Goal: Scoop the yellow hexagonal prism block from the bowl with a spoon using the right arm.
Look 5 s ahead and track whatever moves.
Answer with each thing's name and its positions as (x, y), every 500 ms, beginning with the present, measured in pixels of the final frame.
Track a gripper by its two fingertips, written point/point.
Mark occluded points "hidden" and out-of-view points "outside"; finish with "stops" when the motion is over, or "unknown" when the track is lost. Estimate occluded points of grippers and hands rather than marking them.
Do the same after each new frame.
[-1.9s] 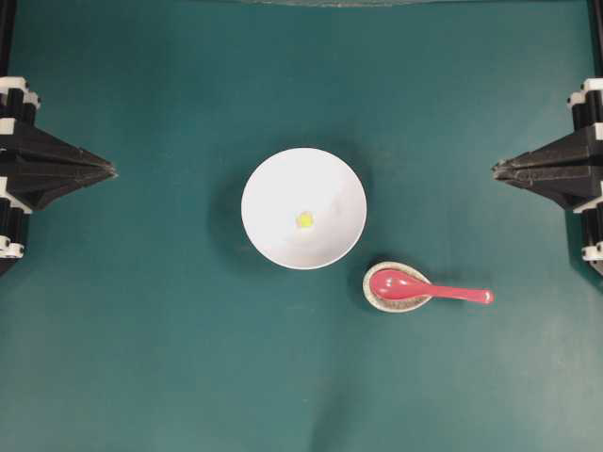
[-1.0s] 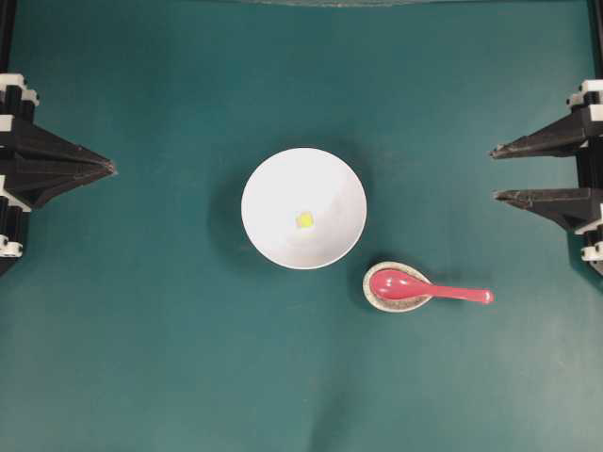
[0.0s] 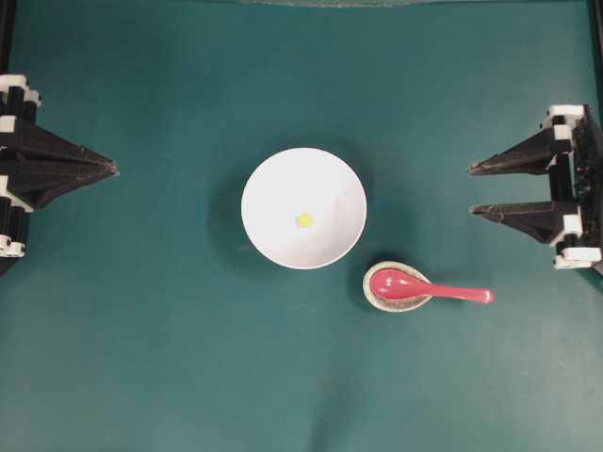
left gripper: (118, 167)/(118, 171) (121, 169)/(121, 174) (123, 167)/(123, 172) (122, 157)/(122, 162) (121, 151)/(121, 156) stops
right gripper: (468, 171)/(470, 210) (458, 206)/(461, 242) (444, 241)/(447, 276) (432, 266)/(434, 301) (431, 272)/(431, 304) (432, 272)/(432, 304) (434, 273)/(433, 305) (434, 273)/(434, 302) (435, 275)/(435, 301) stops

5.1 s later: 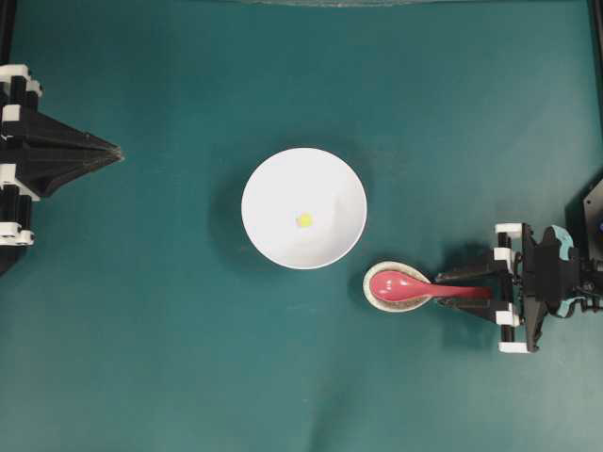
red spoon: (424, 288) (424, 288) (424, 284) (420, 270) (409, 243) (398, 216) (380, 198) (357, 204) (337, 205) (339, 207) (346, 209)
left gripper: (122, 152)/(122, 156) (122, 152)/(122, 156) (123, 153)/(123, 158) (123, 155)/(123, 160) (121, 159)/(121, 164) (119, 162)/(119, 167) stops
right gripper: (434, 279)/(435, 300) (433, 281)/(434, 298) (436, 276)/(437, 294) (434, 263)/(435, 281) (426, 235)/(426, 253) (419, 207)/(418, 225) (405, 187)/(404, 205) (381, 191)/(379, 208) (361, 190)/(359, 206) (359, 192)/(356, 207) (360, 195)/(358, 210)

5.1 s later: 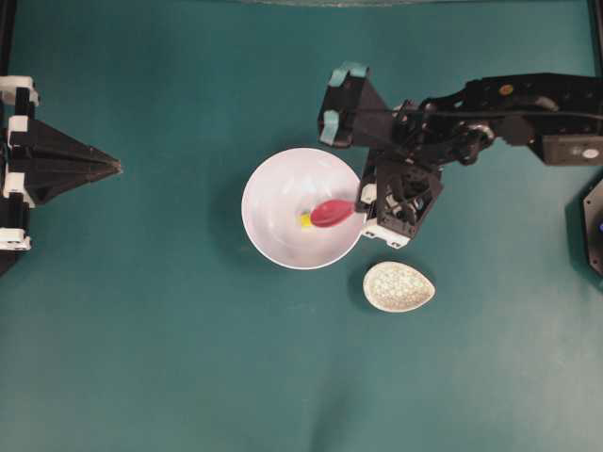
red spoon: (348, 209) (344, 216) (342, 217) (333, 212) (323, 208) (308, 203) (300, 200) (298, 202) (301, 203) (305, 204) (309, 205)
yellow hexagonal prism block: (304, 219) (304, 219) (303, 219) (295, 215) (284, 210) (269, 203) (261, 199) (259, 202) (262, 202) (267, 203) (272, 204)
right gripper: (360, 196)/(358, 210) (357, 203)/(355, 217) (355, 204)/(353, 218) (345, 200)/(344, 214) (334, 196)/(332, 210) (318, 192)/(316, 205) (310, 190)/(307, 202) (307, 191)/(303, 204) (312, 192)/(308, 206) (317, 194)/(313, 207) (322, 195)/(318, 209)

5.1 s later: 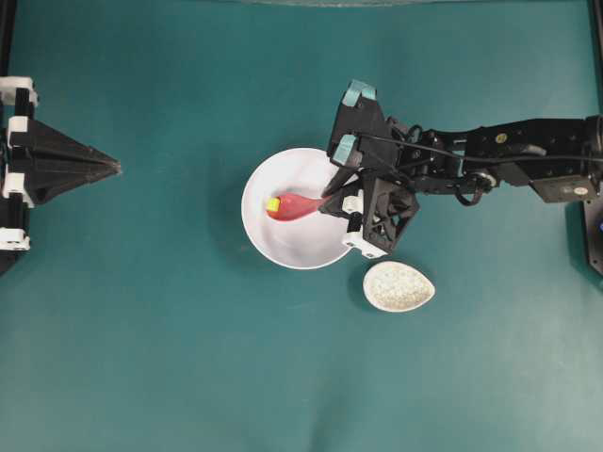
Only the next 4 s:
red spoon: (310, 205) (305, 199) (295, 181) (298, 155) (307, 133) stops
yellow hexagonal prism block: (273, 204) (268, 198) (259, 181) (262, 155) (269, 133) stops
right gripper: (323, 195)/(319, 209) (321, 189)/(318, 203) (316, 172)/(313, 187) (320, 147)/(318, 164) (328, 124)/(326, 144) stops

